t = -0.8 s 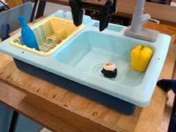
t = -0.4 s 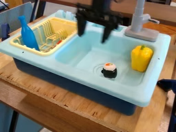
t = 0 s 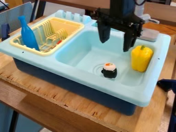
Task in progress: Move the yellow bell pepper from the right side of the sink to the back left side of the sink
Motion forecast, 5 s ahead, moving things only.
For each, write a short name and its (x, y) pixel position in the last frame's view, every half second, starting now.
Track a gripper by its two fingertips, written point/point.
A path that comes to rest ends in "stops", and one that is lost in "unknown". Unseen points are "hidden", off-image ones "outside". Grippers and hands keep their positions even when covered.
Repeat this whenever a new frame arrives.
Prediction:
yellow bell pepper: (141, 59) (141, 59) (141, 59) (141, 59) (141, 59) (135, 52) (118, 47) (98, 43) (88, 42) (88, 41) (93, 47)
black robot gripper: (103, 42)/(125, 51) (114, 41)/(135, 49) (126, 40)/(146, 47) (131, 46)/(147, 51) (135, 49)/(143, 52) (130, 43)/(135, 44) (112, 38)/(117, 39) (92, 34)/(97, 35) (83, 34)/(87, 34) (82, 34)/(87, 35) (78, 31)/(89, 32)

